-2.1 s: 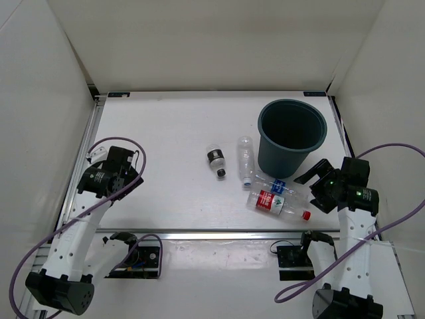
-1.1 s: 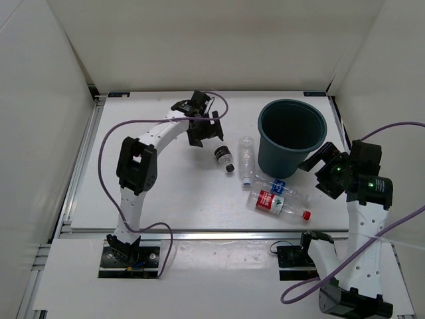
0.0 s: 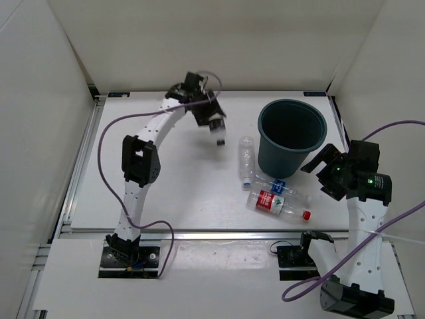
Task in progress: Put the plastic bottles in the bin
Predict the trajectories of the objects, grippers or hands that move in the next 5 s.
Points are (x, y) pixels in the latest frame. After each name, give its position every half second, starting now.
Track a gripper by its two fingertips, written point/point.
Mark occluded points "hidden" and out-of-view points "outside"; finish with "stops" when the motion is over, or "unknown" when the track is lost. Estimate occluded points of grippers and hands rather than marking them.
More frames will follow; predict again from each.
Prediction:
small black-label bottle: (216, 126) (245, 89) (277, 132) hidden hidden hidden hidden hidden hidden hidden hidden
clear unlabelled bottle: (246, 160) (246, 160) (246, 160) (246, 160) (246, 160) (246, 161) (246, 172) (226, 136) (277, 77) (289, 124) (292, 145)
robot's left gripper: (214, 125)/(226, 117) (263, 57)/(273, 51) (266, 94)/(285, 91) (193, 102)/(211, 98) (225, 143)/(239, 138) (236, 150)/(250, 144) (249, 164)/(257, 160) (210, 121)/(218, 116) (286, 73)/(295, 73) (256, 92)/(275, 93) (178, 132)/(196, 128)
robot's right gripper: (303, 169)/(322, 187) (315, 158)/(335, 177) (308, 154)/(329, 173) (314, 149)/(336, 167) (314, 156)/(335, 175) (317, 156)/(340, 174) (317, 156)/(341, 174) (313, 162)/(337, 180) (312, 162)/(335, 180) (313, 160)/(336, 178) (296, 180)/(319, 191)

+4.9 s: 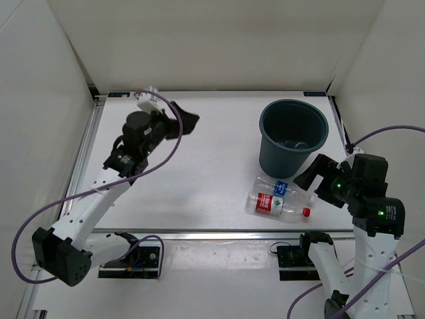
red-label bottle with red cap: (276, 207) (276, 207) (276, 207) (276, 207) (277, 206) (278, 204) (278, 204) (273, 199) (257, 131) (286, 112) (301, 128)
robot's left gripper: (178, 120)/(197, 115) (172, 147)/(191, 143) (170, 145)/(190, 142) (169, 149)/(189, 145) (167, 154)/(187, 150) (163, 160)/(183, 156) (162, 161)/(183, 158) (160, 162)/(181, 159) (158, 164)/(179, 160) stops
robot's right gripper: (295, 179)/(318, 191) (312, 152)/(343, 151) (287, 188)/(304, 165) (265, 216)/(272, 193) (263, 225)/(272, 204) (258, 210)/(268, 188) (260, 209)/(270, 189) (258, 206)/(265, 193) (228, 123)/(242, 110) (276, 93)/(299, 82) (238, 142)/(257, 120)

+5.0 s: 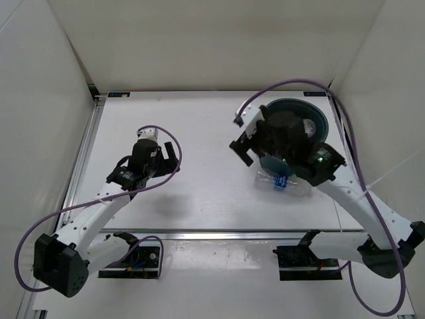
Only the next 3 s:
red-label bottle with red cap: (302, 130) (283, 136) (280, 139) stops
blue-label bottle with white cap: (283, 183) hidden hidden (277, 187) (266, 181) (265, 108) (296, 103)
robot's right gripper: (236, 148)/(254, 125) (245, 191)/(255, 170) (258, 187)/(269, 168) (260, 187)/(272, 172) (236, 181)/(247, 169) (250, 78)/(272, 69) (283, 79)/(304, 78)

